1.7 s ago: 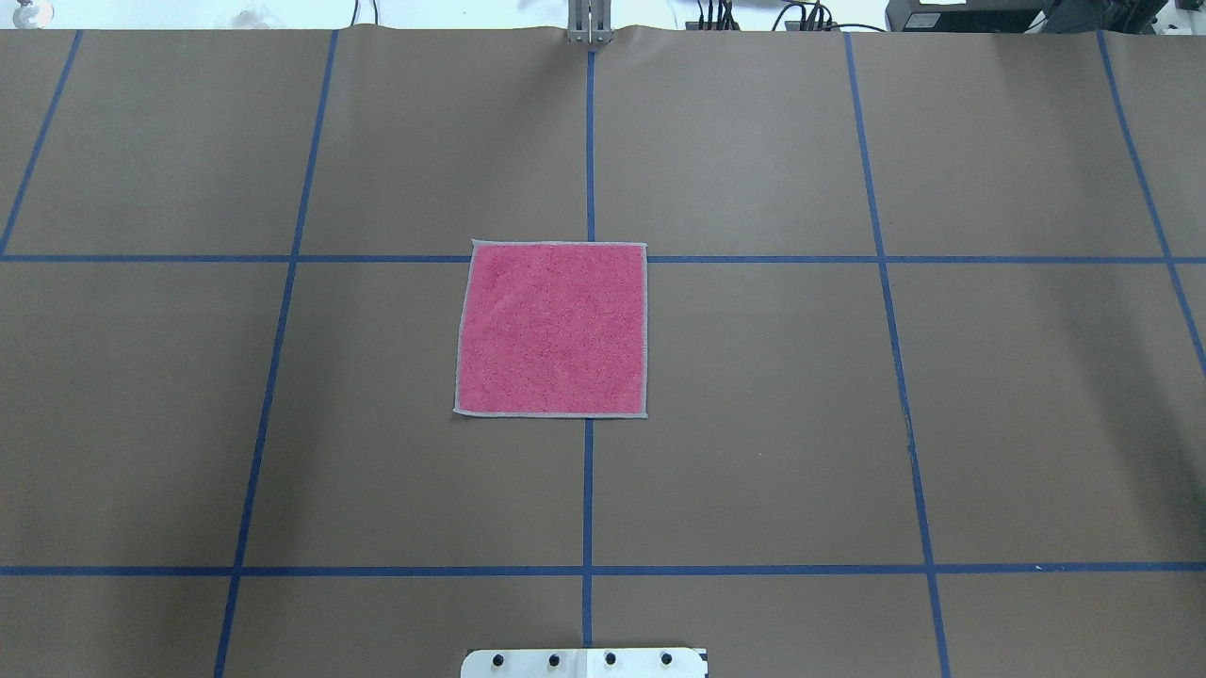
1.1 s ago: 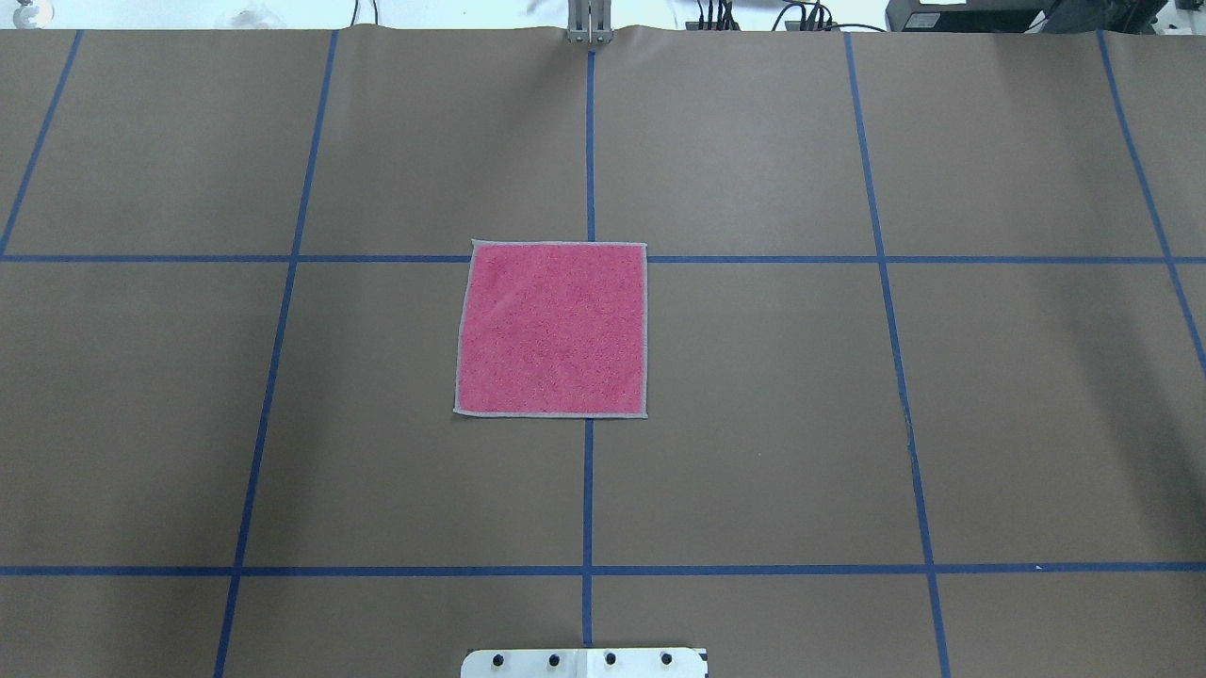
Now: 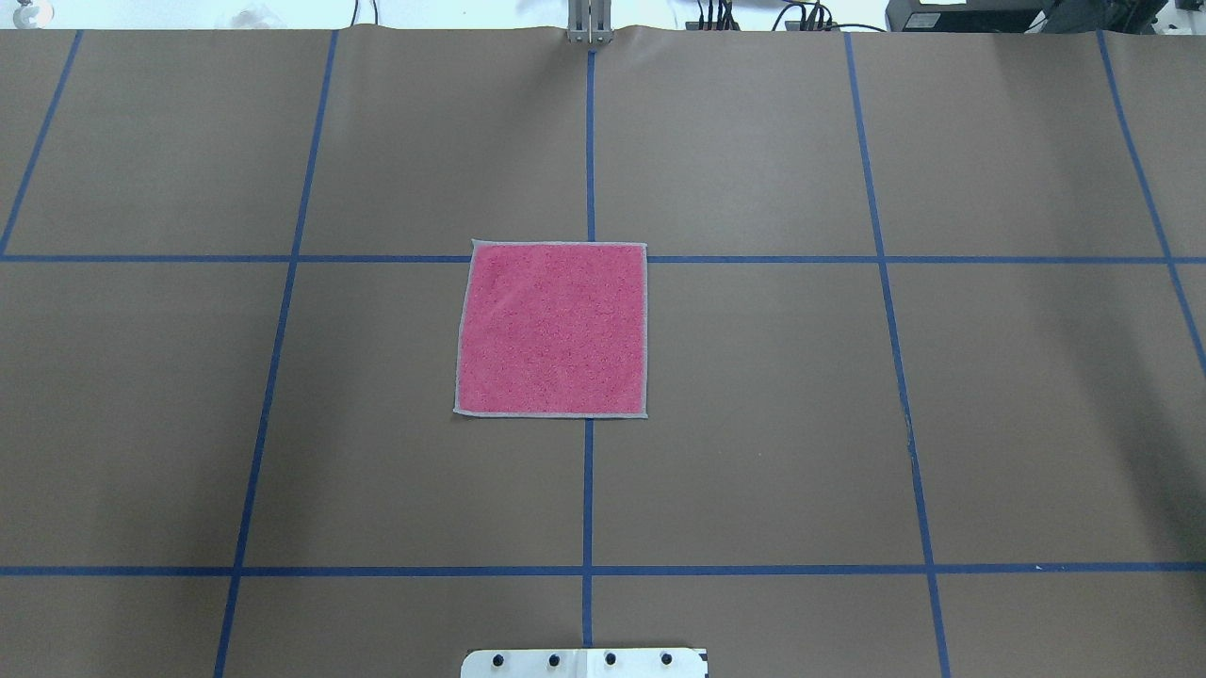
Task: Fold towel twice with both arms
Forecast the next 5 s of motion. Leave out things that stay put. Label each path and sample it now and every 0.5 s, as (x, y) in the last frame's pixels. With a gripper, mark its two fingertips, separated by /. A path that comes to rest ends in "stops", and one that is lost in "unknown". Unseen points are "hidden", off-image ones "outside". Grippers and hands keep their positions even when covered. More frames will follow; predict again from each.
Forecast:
robot's left gripper: outside outside (73, 306)/(147, 286) (217, 315)/(291, 289) (231, 319)/(304, 291) stops
robot's right gripper: outside (1167, 276)/outside (1024, 290)/(1089, 306) (861, 293)/(923, 325) (703, 330)/(759, 374) (634, 376)/(680, 410) (625, 395)/(671, 420) (622, 396)/(660, 416) stops

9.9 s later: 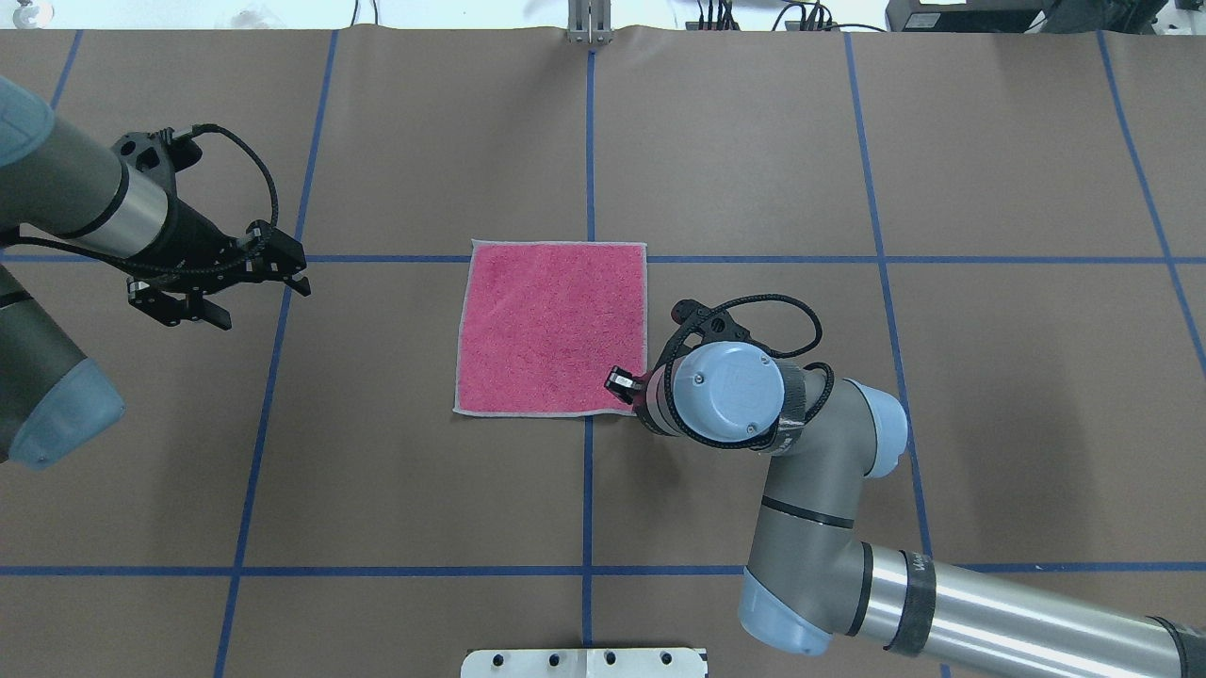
pink and grey towel: (554, 328) (554, 328) (554, 328) (562, 333) (579, 344) (595, 355) (609, 364) stops
robot's left gripper: (232, 322)/(305, 291) (233, 322)/(305, 291) (233, 321)/(306, 290) (247, 316)/(319, 282) (303, 318)/(371, 278) (390, 362)/(454, 318) (435, 408)/(496, 361) (462, 444)/(517, 401) (493, 452)/(537, 416) (497, 452)/(533, 421) (502, 453)/(532, 428)
robot's right gripper: (638, 404)/(643, 407) (637, 405)/(637, 405) (637, 403)/(637, 403) (652, 401)/(652, 401) (676, 403)/(676, 403) (697, 414)/(697, 414) (706, 426)/(706, 426) stops

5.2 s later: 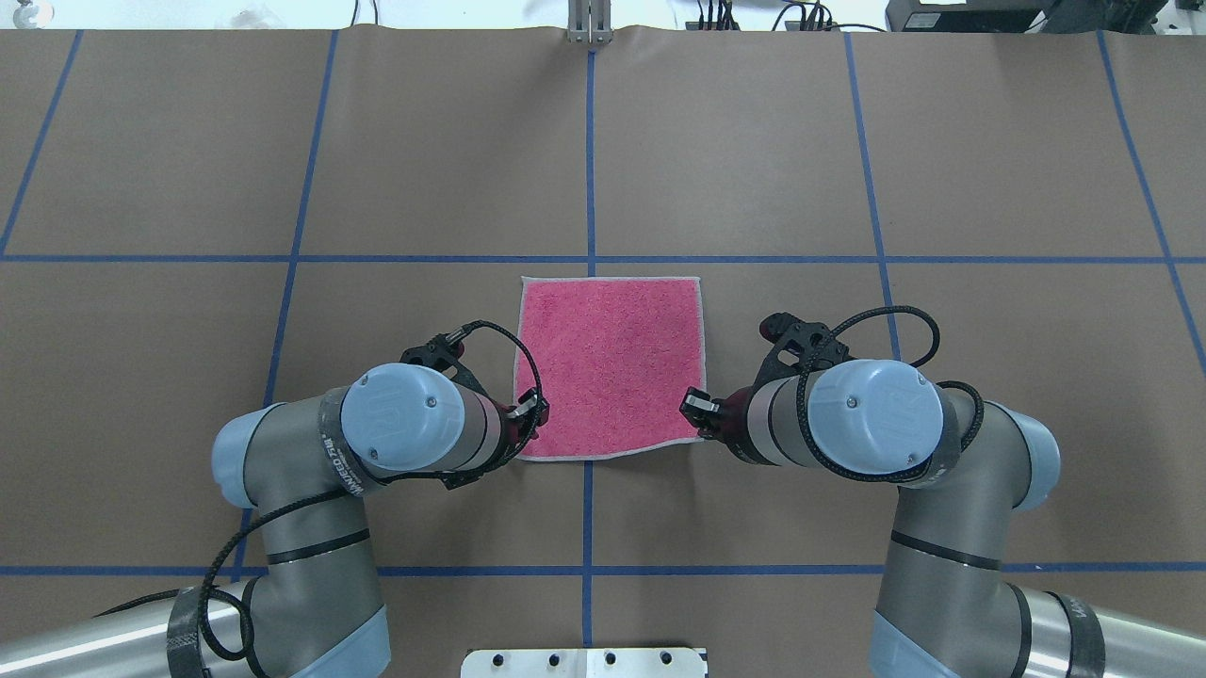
robot's left gripper: (504, 456)/(532, 432) (508, 458)/(532, 439) (512, 456)/(527, 444) (522, 449)/(523, 449) (531, 448)/(532, 447) (537, 447)/(537, 446) (525, 405)/(525, 405) (530, 348)/(530, 347) (533, 315)/(534, 314) (527, 306)/(527, 305) (531, 299)/(531, 299)
robot's right gripper: (706, 429)/(706, 429) (706, 429)/(706, 429) (706, 429)/(706, 429) (706, 429)/(706, 429) (705, 434)/(705, 434) (699, 450)/(699, 450) (693, 402)/(693, 402) (710, 359)/(710, 359) (709, 340)/(709, 340) (701, 324)/(701, 324) (702, 321)/(702, 321)

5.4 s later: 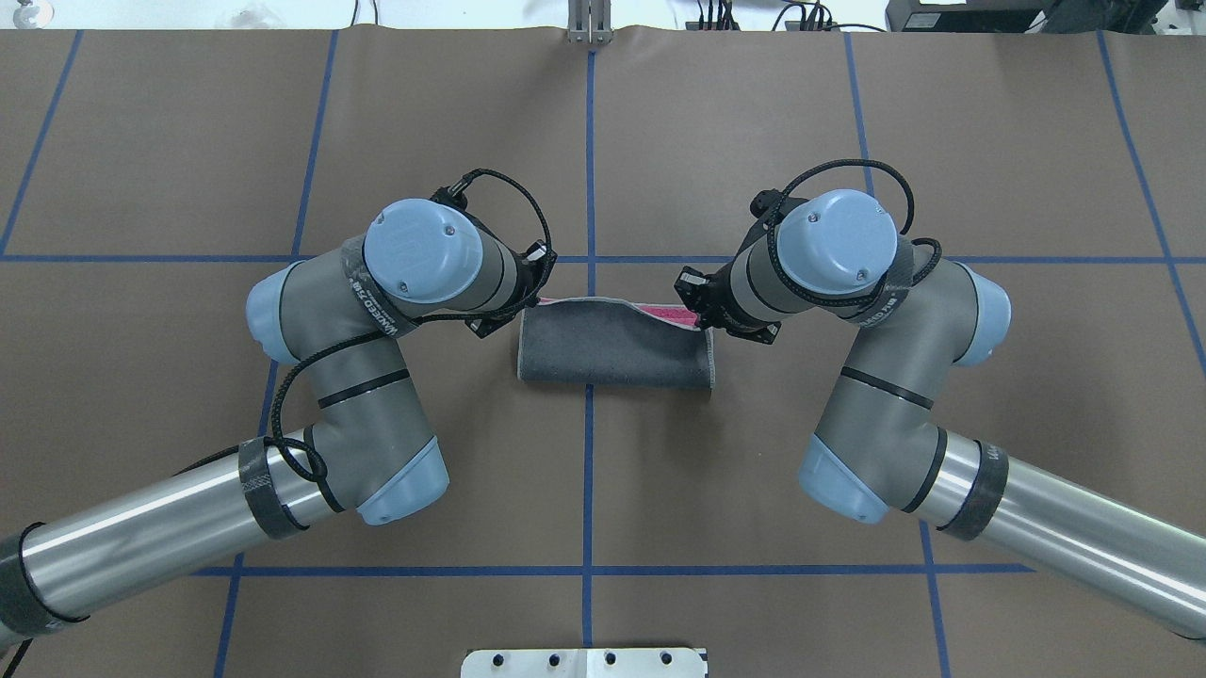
robot's left gripper: (532, 298)/(532, 298) (532, 298)/(532, 298) (524, 306)/(542, 287) (515, 308)/(561, 256) (511, 294)/(559, 238) stops
robot's right gripper: (702, 321)/(702, 321) (703, 321)/(703, 321) (695, 307)/(703, 311) (677, 283)/(729, 313) (699, 297)/(754, 343) (703, 311)/(738, 367) (697, 343)/(725, 390) (698, 354)/(719, 392) (699, 367)/(709, 384) (697, 381)/(698, 382) (674, 404)/(675, 406)

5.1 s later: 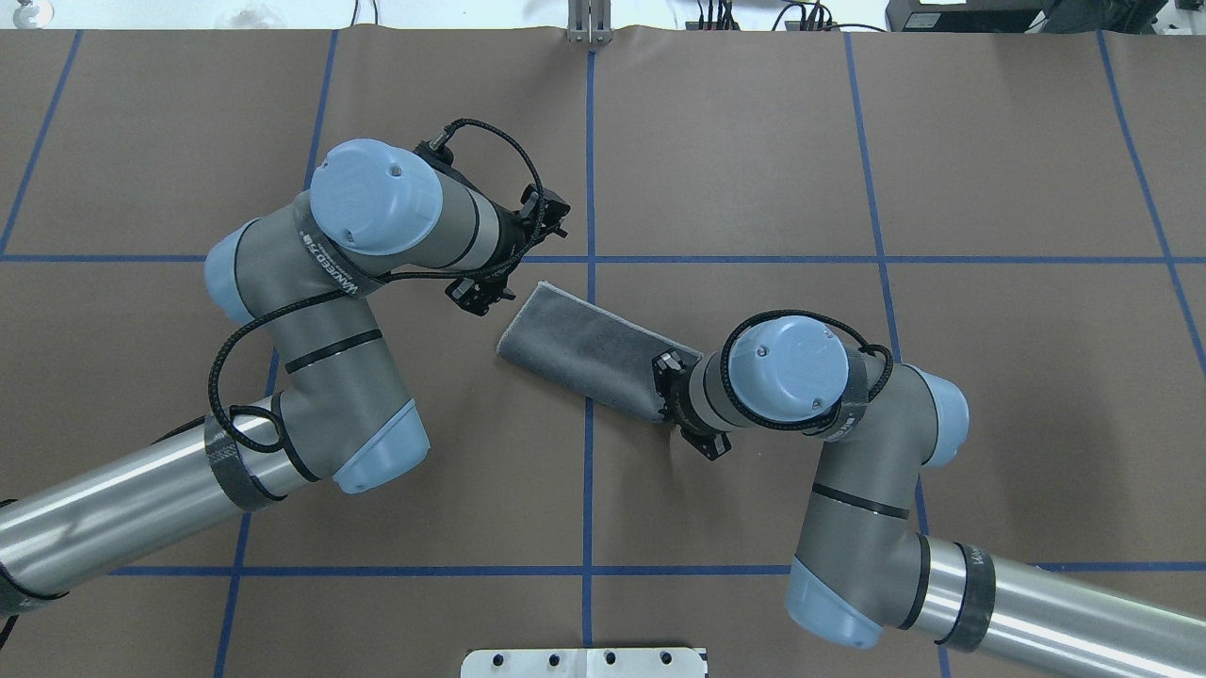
pink and grey towel: (601, 356) (589, 386) (576, 414) (567, 435) stops
robot's left gripper: (511, 290)/(558, 233) (514, 288)/(562, 230) (515, 284)/(563, 226) (514, 284)/(563, 226) (508, 289)/(556, 231) (487, 353)/(538, 298) (488, 460)/(540, 412) (516, 512)/(553, 475) (530, 523)/(562, 492) (541, 522)/(566, 497) (542, 524)/(563, 502)
robot's right gripper: (666, 413)/(667, 415) (617, 462)/(618, 464) (582, 498)/(583, 500) (566, 509)/(567, 512) (577, 463)/(603, 508) (650, 344)/(693, 406) (692, 290)/(738, 347) (701, 287)/(748, 342) stops

